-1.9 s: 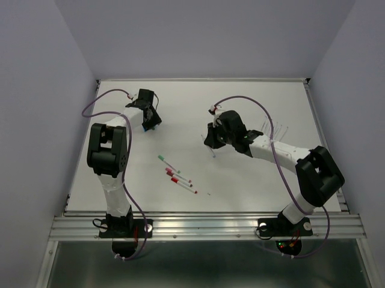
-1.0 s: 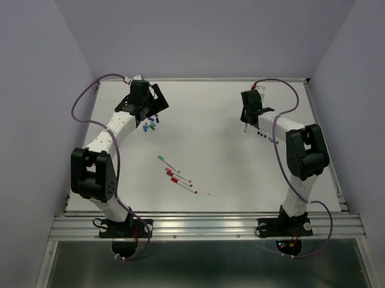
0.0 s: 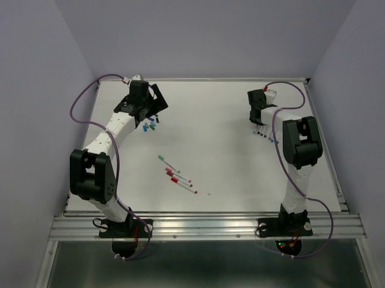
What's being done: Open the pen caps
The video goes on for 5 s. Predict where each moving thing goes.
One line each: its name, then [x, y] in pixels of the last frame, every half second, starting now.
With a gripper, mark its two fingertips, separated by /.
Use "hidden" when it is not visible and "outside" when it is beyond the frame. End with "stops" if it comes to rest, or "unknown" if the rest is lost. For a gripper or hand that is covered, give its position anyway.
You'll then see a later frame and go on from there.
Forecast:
white pen with green end: [170, 165] [170, 165] [170, 165] [170, 165] [170, 165] [170, 165] [173, 160] [182, 145] [191, 131] [195, 129] [194, 129]
robot's left gripper: [149, 113]/[166, 105] [149, 113]/[165, 104] [148, 113]/[165, 104] [142, 121]/[159, 111] [129, 127]/[145, 116] [129, 127]/[145, 116] [129, 127]/[144, 116] [135, 125]/[151, 115] [178, 120]/[193, 115] [188, 116]/[194, 114] [190, 114]/[191, 113]
robot's right gripper: [260, 121]/[262, 121] [258, 120]/[266, 122] [242, 111]/[261, 113] [180, 159]/[193, 146] [169, 159]/[182, 145] [168, 164]/[180, 150] [172, 159]/[175, 156] [184, 147]/[185, 146] [191, 129]/[192, 128] stops

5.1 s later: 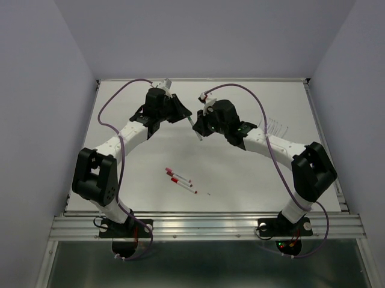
white pen with green end: [194, 128] [194, 127] [193, 131] [202, 142] [211, 140] [222, 134] [224, 134] [227, 133] hidden hidden [254, 122]
light green pen cap: hidden [188, 115] [185, 120] [159, 107] [150, 107] hidden hidden [149, 134] stops
robot's left gripper: [190, 114]/[192, 113] [189, 113]/[191, 112] [184, 116]/[186, 115] [147, 98]/[148, 96] [147, 110]/[149, 108] [148, 124]/[150, 122] [147, 127]/[151, 124] [145, 125]/[152, 121] [142, 111]/[157, 102] stops
robot's right gripper: [193, 127]/[194, 126] [192, 125]/[193, 125] [191, 131]/[192, 131] [198, 146]/[199, 146] [211, 136]/[212, 136] [221, 132]/[222, 132] [223, 132]/[224, 132] [225, 131]/[226, 131] [248, 117]/[249, 118] [253, 116]/[254, 116] [256, 120]/[257, 120]

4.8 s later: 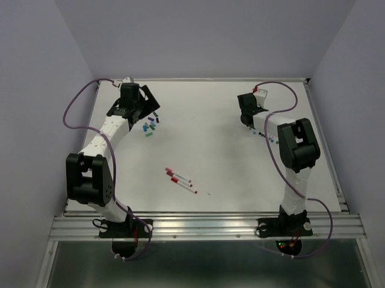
pink pen cap: [168, 170] [168, 170] [168, 170] [168, 170] [168, 170] [168, 170] [168, 171] [167, 172] [166, 175] [165, 179] [164, 179]
dark red pen cap: [170, 174] [170, 174] [170, 174] [170, 174] [170, 174] [169, 174] [169, 175] [168, 176] [167, 179] [167, 182] [167, 182]
robot's left gripper: [143, 114]/[158, 105] [143, 114]/[158, 105] [143, 114]/[158, 105] [143, 113]/[158, 104] [144, 116]/[159, 107] [143, 121]/[158, 112] stops
robot's right gripper: [255, 119]/[256, 119] [257, 121]/[258, 121] [255, 122]/[260, 123] [255, 114]/[259, 115] [200, 144]/[204, 141] [179, 167]/[182, 162] [177, 174]/[180, 168] [176, 173]/[179, 168] [174, 177]/[176, 171] [173, 177]/[175, 171] [172, 180]/[174, 172]

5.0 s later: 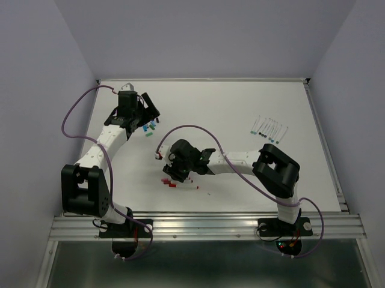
white pen with pink end: [176, 179] [176, 179] [176, 177] [179, 168] [187, 139] [186, 127] [186, 127] [184, 128] [189, 140] [198, 147] [210, 142]
pink pen cap: [164, 179] [164, 179] [164, 177] [168, 164] [178, 134] hidden hidden hidden hidden hidden hidden
robot's left gripper: [143, 121]/[158, 112] [143, 121]/[158, 112] [143, 121]/[158, 112] [144, 121]/[159, 112] [155, 116]/[169, 109] [176, 118]/[186, 115] [181, 116]/[184, 115] [180, 116]/[182, 115] [173, 111]/[175, 110] [153, 96]/[155, 95] [154, 121]/[156, 120]
robot's right gripper: [172, 180]/[174, 172] [172, 181]/[174, 173] [174, 180]/[176, 173] [176, 169]/[177, 167] [184, 138]/[186, 137] [181, 124]/[183, 123] [182, 123]/[184, 122] [182, 125]/[184, 124] [183, 135]/[184, 134] [196, 148]/[198, 147] [210, 138]/[212, 138]

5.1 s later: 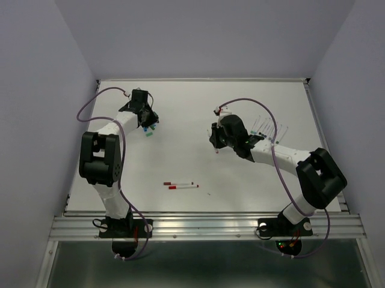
white pen with pink end: [212, 141] [214, 140] [218, 137] [231, 128] [248, 117] [252, 121] stops
robot's left gripper: [154, 122]/[156, 121] [154, 129]/[156, 128] [153, 131]/[157, 128] [142, 115]/[158, 106] [139, 109]/[155, 99] [139, 110]/[156, 100] [139, 110]/[156, 101] [139, 110]/[156, 101] [138, 112]/[155, 103] [138, 121]/[155, 112] [139, 120]/[155, 111]
robot's right gripper: [210, 138]/[212, 138] [212, 138]/[214, 137] [214, 138]/[216, 137] [235, 119]/[238, 120] [249, 114]/[251, 115] [253, 118]/[255, 119] [253, 119]/[257, 120] [252, 115]/[259, 118] [220, 123]/[238, 117] [183, 183]/[187, 164] [180, 184]/[184, 165]

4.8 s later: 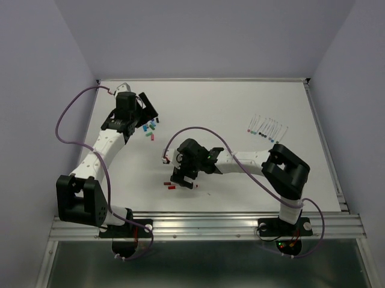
white pen with dark red end: [179, 184] [179, 184] [178, 178] [186, 150] [187, 129] [183, 124] [182, 123] [190, 142] [204, 141] [214, 133] [217, 135]
dark red pen cap: [167, 184] [167, 184] [167, 177] [177, 145] [181, 121] [178, 115] [177, 113] hidden hidden hidden [154, 129]
robot's left gripper: [139, 121]/[155, 111] [139, 120]/[156, 111] [139, 120]/[156, 111] [143, 119]/[159, 110] [162, 117]/[177, 109] [172, 115]/[180, 110] [178, 111]/[178, 111] [163, 102]/[163, 102] [148, 97]/[149, 96] [155, 123]/[156, 123] [154, 128]/[156, 127]
robot's right gripper: [180, 185]/[184, 166] [180, 186]/[184, 167] [181, 178]/[181, 175] [185, 156]/[187, 154] [187, 132]/[188, 131] [182, 125]/[184, 124] [181, 126]/[183, 125] [187, 145]/[188, 144] [199, 144]/[201, 143] [214, 135]/[216, 135] [216, 137]/[218, 137]

